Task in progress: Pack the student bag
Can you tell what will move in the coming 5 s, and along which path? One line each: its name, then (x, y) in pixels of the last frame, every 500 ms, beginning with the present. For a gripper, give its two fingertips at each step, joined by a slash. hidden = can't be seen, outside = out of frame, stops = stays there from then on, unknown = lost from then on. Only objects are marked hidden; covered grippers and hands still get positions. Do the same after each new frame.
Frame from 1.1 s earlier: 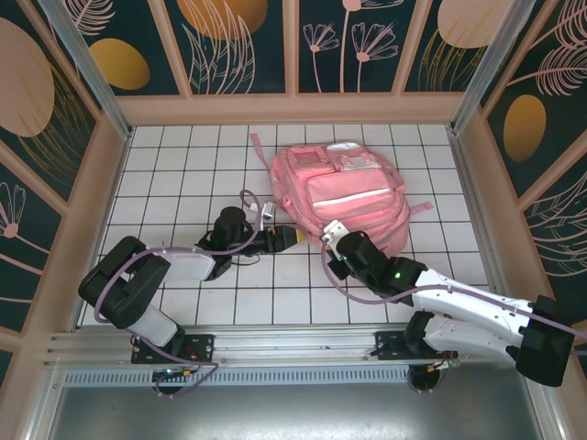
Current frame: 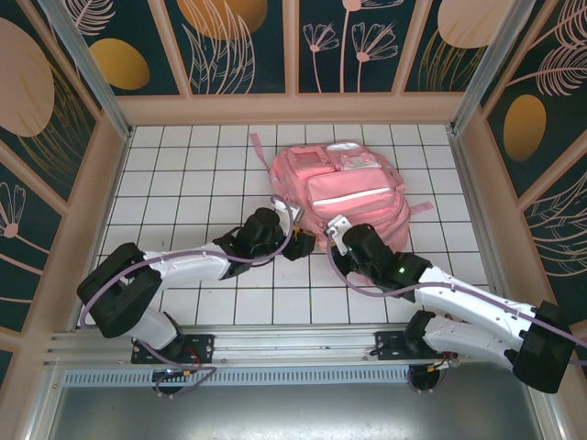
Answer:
pink backpack: (340, 202) (340, 202) (341, 202) (341, 204) (340, 204) (333, 207) (323, 220) (316, 231) (323, 222) stops
robot's left gripper: (302, 232)/(315, 239) (311, 237)/(312, 238) (302, 236)/(303, 237) (290, 230)/(290, 230) (276, 224)/(289, 224) (228, 189)/(256, 184) (203, 189)/(235, 183) (204, 191)/(236, 185) (205, 186)/(236, 182) (156, 183)/(189, 173) (150, 209)/(181, 201)
robot's right gripper: (333, 244)/(334, 243) (334, 244)/(334, 243) (336, 244)/(337, 244) (336, 247)/(337, 246) (336, 247)/(337, 246) (303, 253)/(303, 253) (275, 295)/(276, 295) (290, 283)/(291, 282) (273, 290)/(297, 266) (383, 154)/(421, 161) (414, 209)/(443, 221)

